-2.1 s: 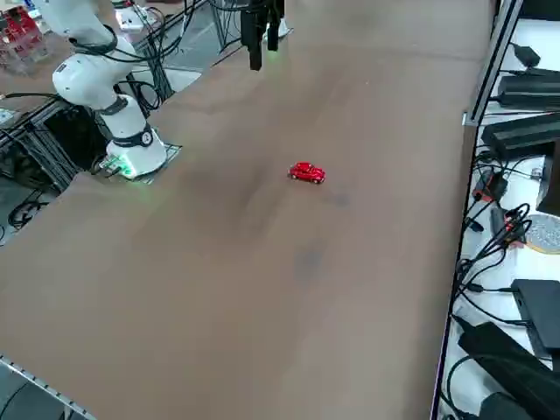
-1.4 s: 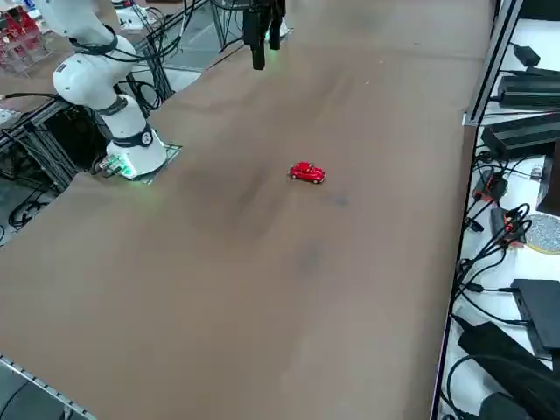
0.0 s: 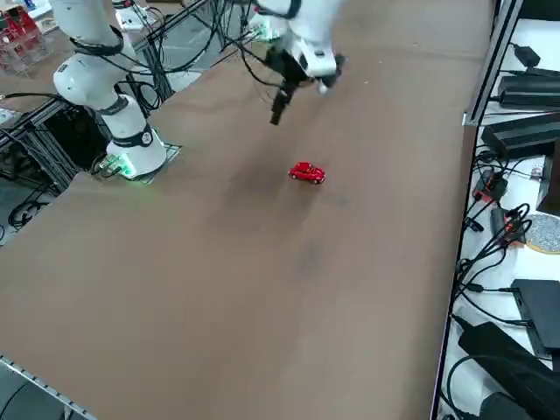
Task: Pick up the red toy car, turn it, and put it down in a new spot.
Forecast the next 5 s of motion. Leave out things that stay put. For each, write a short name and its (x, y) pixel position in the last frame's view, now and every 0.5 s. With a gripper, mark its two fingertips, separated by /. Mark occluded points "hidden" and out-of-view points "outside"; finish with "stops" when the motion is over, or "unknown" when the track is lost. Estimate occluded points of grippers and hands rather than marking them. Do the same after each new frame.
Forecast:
red toy car: (306, 173) (306, 173) (306, 173) (307, 173) (308, 173) (308, 173) (308, 173) (303, 165) (293, 147) (281, 191) (268, 255)
gripper: (273, 123)/(285, 103) (300, 158)/(311, 138) (306, 177)/(317, 156) (303, 175)/(314, 155) (300, 176)/(310, 157) (300, 181)/(311, 162) (304, 179)/(310, 168) (305, 174)/(312, 163) (293, 152)/(306, 142) (263, 170)/(283, 164) (264, 239)/(285, 244)

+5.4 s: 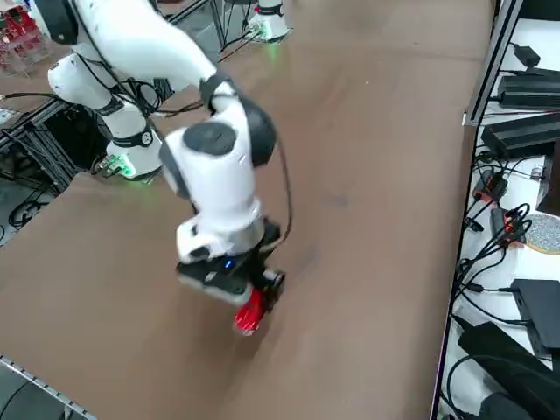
red toy car: (258, 304) (251, 325) (247, 337) (247, 341) (248, 346) stops
gripper: (248, 297)/(268, 305) (236, 327)/(255, 336) (236, 332)/(255, 340) (238, 338)/(257, 346) (238, 340)/(256, 349) (236, 342)/(259, 352) (230, 338)/(265, 352) (219, 295)/(261, 300) (217, 198)/(261, 182) (256, 111)/(287, 88) (280, 55)/(296, 36)

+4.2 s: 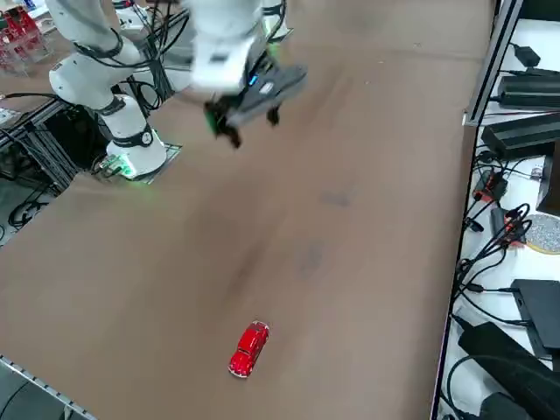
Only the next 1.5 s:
gripper: (234, 152)/(272, 130) (274, 71)/(297, 51) (279, 56)/(293, 37) (264, 64)/(281, 43)

